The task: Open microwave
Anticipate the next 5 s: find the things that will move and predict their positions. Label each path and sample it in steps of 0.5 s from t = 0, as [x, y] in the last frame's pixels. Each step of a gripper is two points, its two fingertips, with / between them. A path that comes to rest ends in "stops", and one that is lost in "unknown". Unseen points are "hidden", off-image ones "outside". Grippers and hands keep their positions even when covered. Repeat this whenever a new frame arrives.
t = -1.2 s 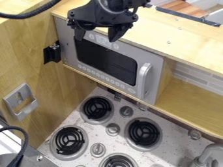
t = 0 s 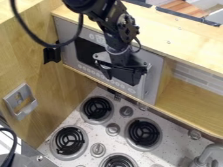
silver microwave door: [108, 61] [108, 61] [108, 61] [108, 61] [108, 61] [104, 66] [100, 71] stops
black robot gripper: [109, 79]/[135, 85] [118, 73]/[142, 81] [128, 71]/[149, 80] [134, 78]/[148, 84] [135, 81]/[145, 85] [124, 89]/[134, 94] [109, 96]/[123, 102] [99, 96]/[121, 105] [93, 94]/[117, 104] [93, 71]/[124, 80] [128, 61]/[156, 68]

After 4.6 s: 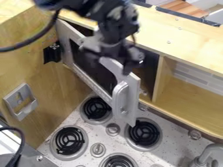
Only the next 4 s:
silver microwave door: [99, 73] [98, 73] [97, 74] [87, 80] [71, 86] [59, 90] [51, 91] [51, 91] [54, 91]
black robot gripper: [93, 67]/[125, 75] [127, 63]/[156, 70] [125, 72]/[153, 79] [109, 83]/[136, 90] [85, 90]/[111, 96] [63, 89]/[91, 92] [54, 88]/[81, 90] [55, 88]/[82, 90] [61, 88]/[89, 90]

